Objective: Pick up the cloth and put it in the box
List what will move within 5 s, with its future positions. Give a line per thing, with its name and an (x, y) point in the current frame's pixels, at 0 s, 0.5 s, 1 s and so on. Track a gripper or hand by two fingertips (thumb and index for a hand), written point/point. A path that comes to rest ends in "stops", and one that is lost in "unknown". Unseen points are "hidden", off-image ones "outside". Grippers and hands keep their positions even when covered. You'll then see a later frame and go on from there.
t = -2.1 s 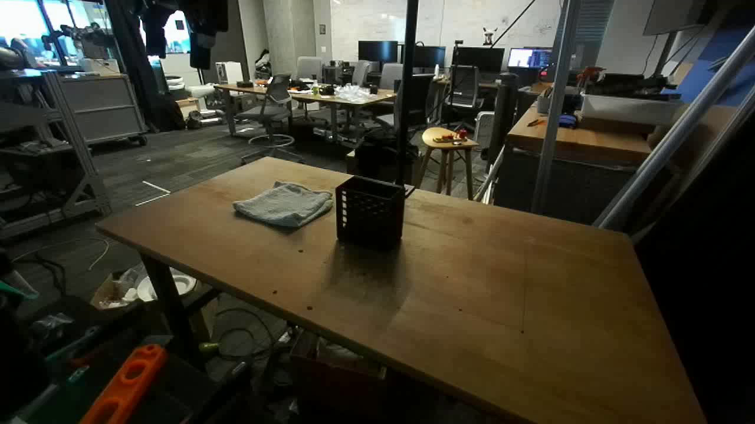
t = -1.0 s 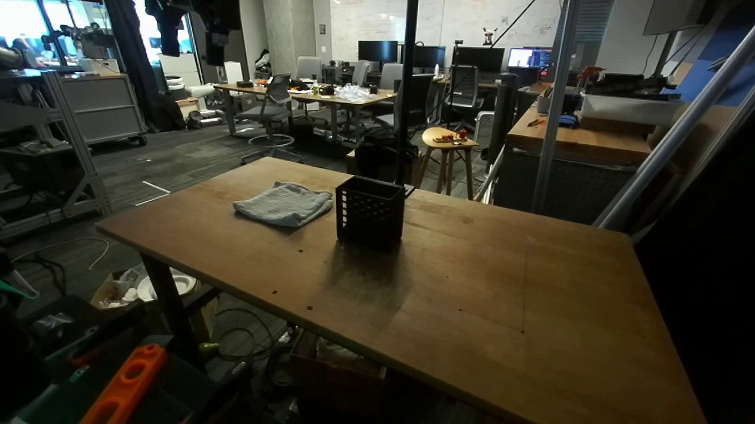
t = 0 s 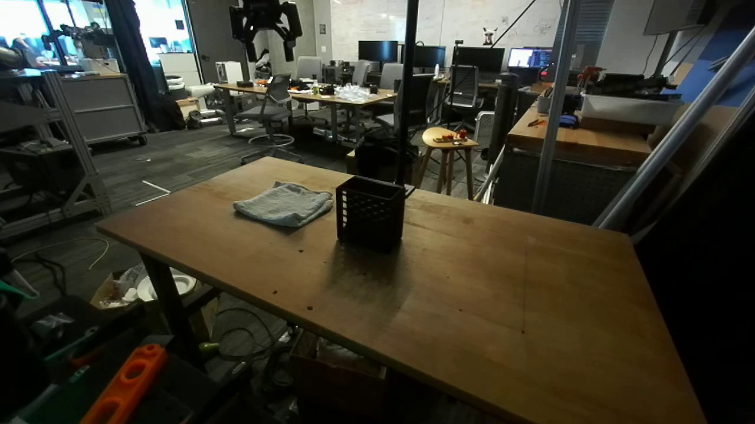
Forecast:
light blue cloth: (283, 205) (283, 205) (283, 205) (283, 205) (283, 205) (283, 205) (280, 205) (274, 202) (264, 190) (249, 149) (292, 118)
person's hand: outside outside outside (46, 223)/(63, 223) (97, 224)/(111, 218) (110, 217)/(123, 211) (102, 221)/(115, 216) (94, 225)/(105, 219) outside outside outside
gripper: (291, 62)/(257, 63) (299, 82)/(266, 83) (315, 116)/(283, 118) (328, 150)/(298, 151) (330, 176)/(301, 176) (304, 191)/(276, 188) (289, 204)/(263, 199) (276, 203)/(262, 199) (265, 180)/(261, 179) (259, 132)/(254, 131) (296, 92)/(291, 92)

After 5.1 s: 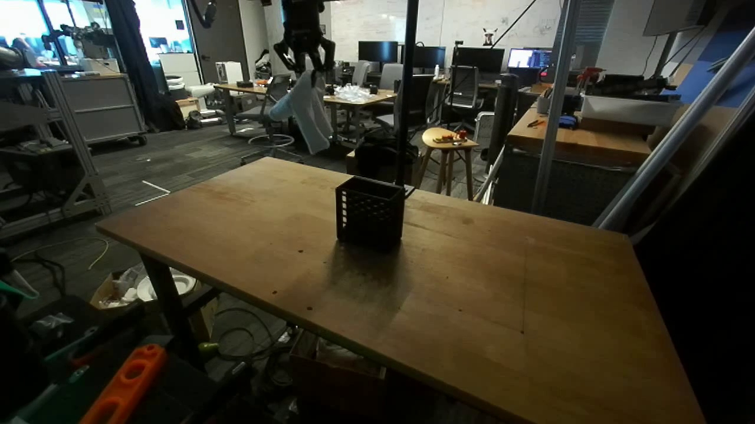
light blue cloth: (303, 110) (352, 131) (355, 153) (354, 175) (357, 192) (367, 191) stops
gripper: (313, 91)/(307, 92) (363, 110)/(356, 110) (373, 133)/(366, 134) (364, 158)/(357, 158) (357, 180)/(351, 179) (377, 173)/(370, 173) (374, 185)/(368, 184) (368, 202)/(361, 201) (359, 198)/(353, 197) (368, 199)/(347, 194) (377, 171)/(338, 164)

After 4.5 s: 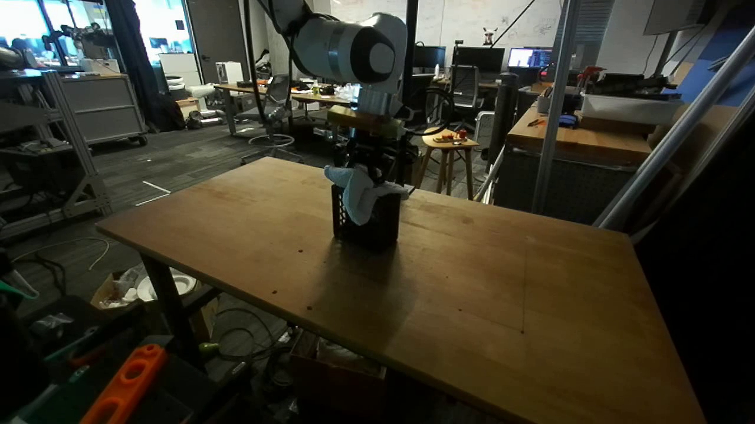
light blue cloth: (366, 193) (366, 192) (366, 191) (366, 191) (366, 191) (366, 192) (363, 192) (356, 191) (352, 189) stops
gripper: (367, 200)/(347, 194) (377, 173)/(338, 166) (366, 154)/(340, 152) (361, 155)/(359, 154) (372, 154)/(369, 154) (371, 176)/(369, 176) (365, 201)/(364, 201) (355, 202)/(354, 201) (352, 201)/(350, 200) (355, 181)/(353, 181) (355, 156)/(354, 156)

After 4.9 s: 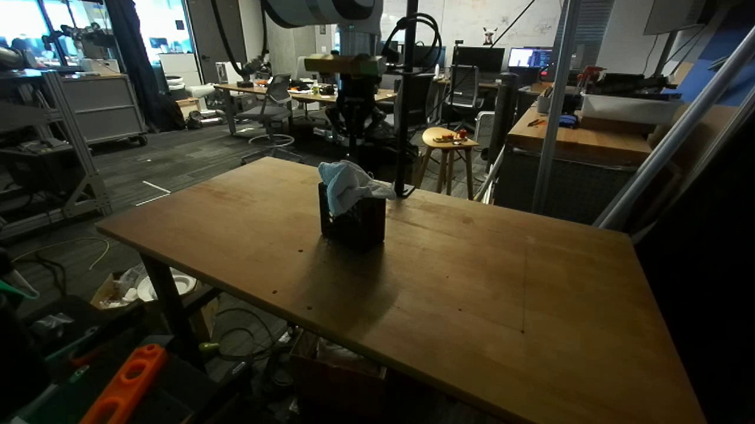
gripper: (356, 158)/(354, 158) (346, 147)/(342, 147) (347, 146)/(327, 146) (347, 146)/(306, 145) (339, 155)/(299, 152) (336, 164)/(296, 161) (333, 168)/(294, 165) (329, 170)/(291, 167) (328, 175)/(291, 172) (326, 177)/(294, 175) (318, 180)/(303, 179)

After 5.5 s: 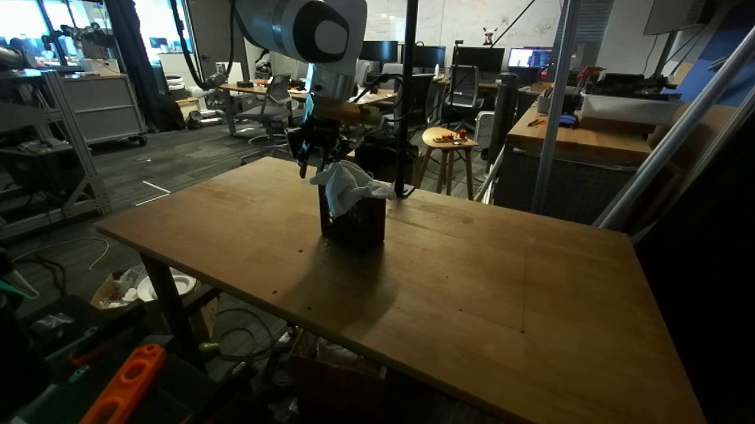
light blue cloth: (350, 188) (351, 188) (359, 188) (362, 188) (364, 188) (367, 188) (368, 190) (373, 193) (366, 194) (352, 193) (352, 193)
black perforated box: (353, 214) (353, 214) (359, 214) (361, 214) (363, 214) (363, 214) (364, 214) (371, 216) (366, 217) (356, 217) (355, 217)
gripper: (318, 180)/(303, 179) (320, 183)/(308, 182) (331, 187)/(327, 187) (336, 186)/(331, 185) (339, 183)/(335, 183) (349, 178)/(345, 177) (353, 182)/(349, 182) (366, 197)/(362, 196) (354, 206)/(350, 205) (345, 204)/(342, 203) (347, 183)/(344, 182)

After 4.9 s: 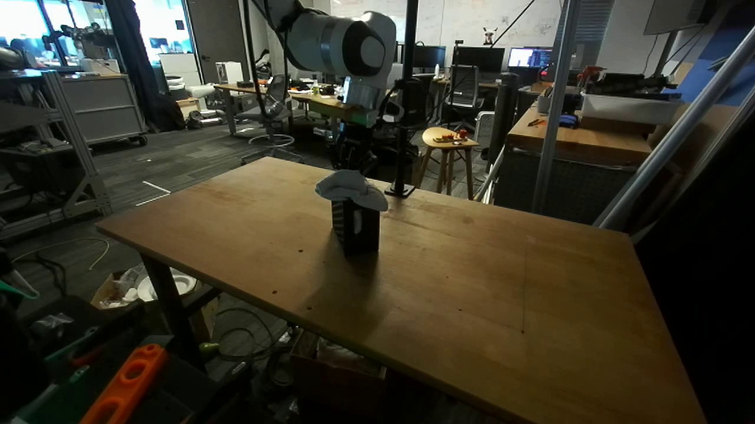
gripper: (346, 193)/(344, 192) (348, 161)/(344, 160) (347, 166)/(332, 162) (343, 183)/(312, 174) (338, 192)/(309, 184) (341, 190)/(312, 182) (336, 193)/(320, 189) (332, 186)/(330, 186) (336, 177)/(334, 176) (325, 186)/(322, 185) (337, 176)/(335, 176)

